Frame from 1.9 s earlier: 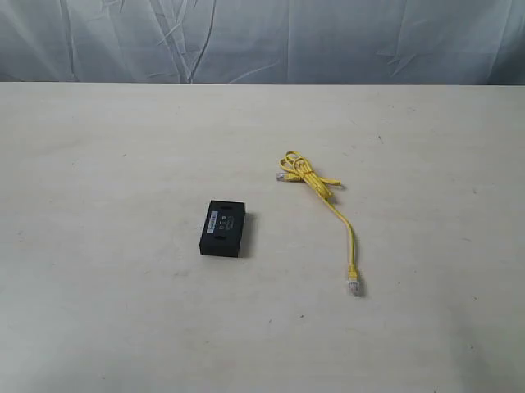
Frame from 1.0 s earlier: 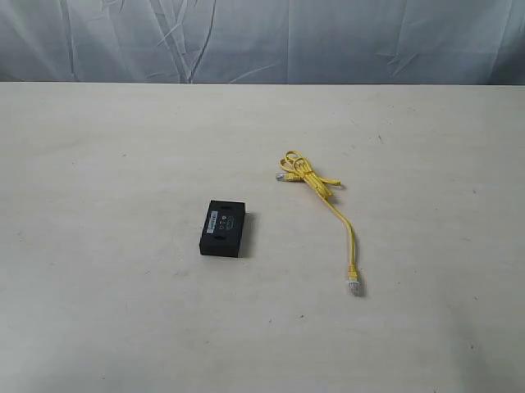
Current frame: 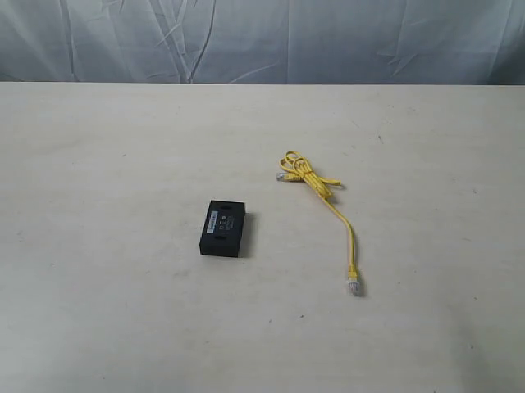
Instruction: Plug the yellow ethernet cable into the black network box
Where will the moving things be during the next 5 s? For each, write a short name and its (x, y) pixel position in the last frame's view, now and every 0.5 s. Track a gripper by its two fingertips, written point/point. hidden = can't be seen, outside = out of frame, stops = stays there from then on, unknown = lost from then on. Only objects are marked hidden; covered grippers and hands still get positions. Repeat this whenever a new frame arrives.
yellow ethernet cable: (321, 201) (321, 201) (321, 201) (321, 201) (321, 201) (321, 201) (320, 200) (319, 200) (314, 192) stops
robot's right gripper: outside outside outside outside (423, 185)/(423, 185) (373, 276)/(373, 276) (370, 294)/(370, 294) (351, 291)/(351, 291) (316, 267)/(316, 267) (308, 196)/(308, 196) (316, 220)/(316, 220)

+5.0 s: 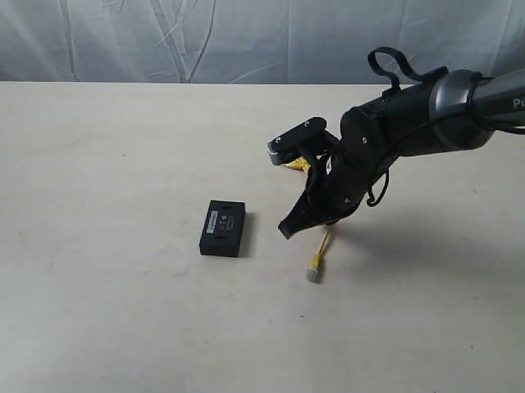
yellow ethernet cable: (313, 192) (313, 193) (313, 193) (313, 193) (313, 193) (313, 193) (341, 200) (387, 212) (413, 219) (409, 221) (404, 223)
robot's right gripper: (316, 220)/(316, 220) (351, 240)/(351, 240) (339, 203)/(339, 203) (339, 214)/(339, 214) (342, 231)/(327, 216) (341, 248)/(320, 229) (329, 245)/(327, 243) (325, 212)/(325, 210) (353, 218)/(354, 216) (338, 220)/(340, 218) (338, 217)/(339, 216)

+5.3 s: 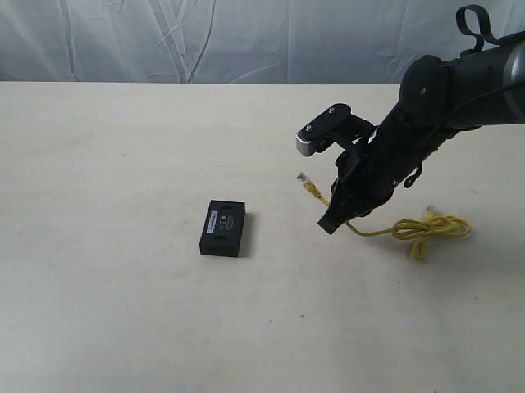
yellow ethernet cable: (402, 224) (399, 225) (395, 226) (383, 237) (370, 247) (365, 249) (363, 251) (366, 254) (367, 258) (368, 256) (373, 248)
robot's left gripper: outside outside outside (110, 182)/(110, 182) (147, 197)/(148, 197) (153, 197)/(154, 197) (185, 199)/(185, 199) (199, 218)/(199, 218) (205, 226)/(205, 226) (208, 230)/(209, 230) (208, 230)/(209, 230)
robot's right gripper: (334, 217)/(335, 215) (331, 217)/(333, 215) (331, 209)/(332, 207) (310, 233)/(311, 231) (294, 267)/(294, 265) (276, 269)/(277, 267) (295, 273)/(296, 271) (290, 266)/(292, 264) (283, 270)/(284, 268) (288, 268)/(289, 265) (301, 251)/(302, 249)

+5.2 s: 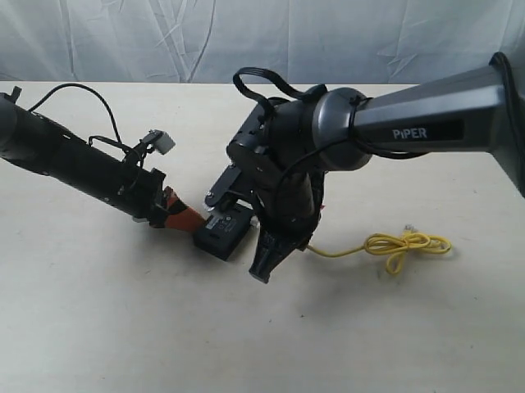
yellow ethernet cable: (375, 245) (369, 248) (371, 248) (366, 245) (363, 236) (359, 223) (356, 219) (355, 217) (354, 217) (354, 214) (352, 211)
robot's right gripper: (301, 247)/(302, 245) (293, 253)/(295, 251) (296, 255)/(297, 253) (289, 251)/(290, 249) (285, 241)/(286, 238) (284, 231)/(284, 229) (284, 229)/(285, 227) (286, 230)/(287, 228) (284, 230)/(285, 228) (281, 229)/(282, 227) (278, 229)/(278, 227)

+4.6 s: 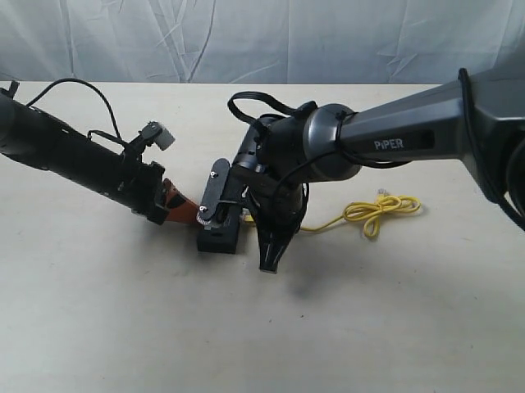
robot's left gripper: (205, 224)/(206, 224) (205, 224)/(205, 224) (204, 224)/(205, 224) (204, 224)/(205, 224) (204, 224)/(205, 224) (198, 220)/(198, 220) (150, 181)/(151, 182) (82, 132)/(82, 132) outside outside outside
robot's right gripper: (281, 228)/(281, 226) (278, 229)/(278, 227) (279, 222)/(279, 220) (279, 225)/(279, 223) (267, 240)/(274, 206) (262, 189)/(263, 188) (324, 179)/(324, 178) (401, 165)/(402, 165) (470, 177)/(470, 177) outside outside

